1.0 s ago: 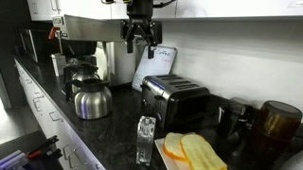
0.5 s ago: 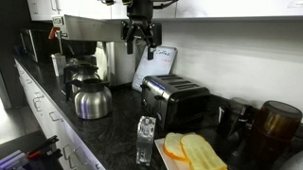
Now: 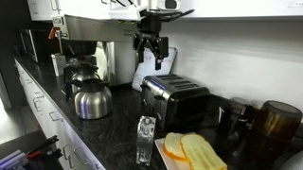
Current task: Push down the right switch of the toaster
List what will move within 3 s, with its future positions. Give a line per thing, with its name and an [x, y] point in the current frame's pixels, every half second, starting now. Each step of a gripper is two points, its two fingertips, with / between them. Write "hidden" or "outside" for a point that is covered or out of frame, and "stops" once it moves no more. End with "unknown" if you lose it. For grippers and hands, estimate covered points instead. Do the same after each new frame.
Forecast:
gripper: [158, 69]/[142, 63] [162, 79]/[151, 75] [158, 84]/[156, 83] [156, 86]/[156, 86] [158, 92]/[158, 91] [162, 96]/[161, 96] [161, 96]/[161, 96]

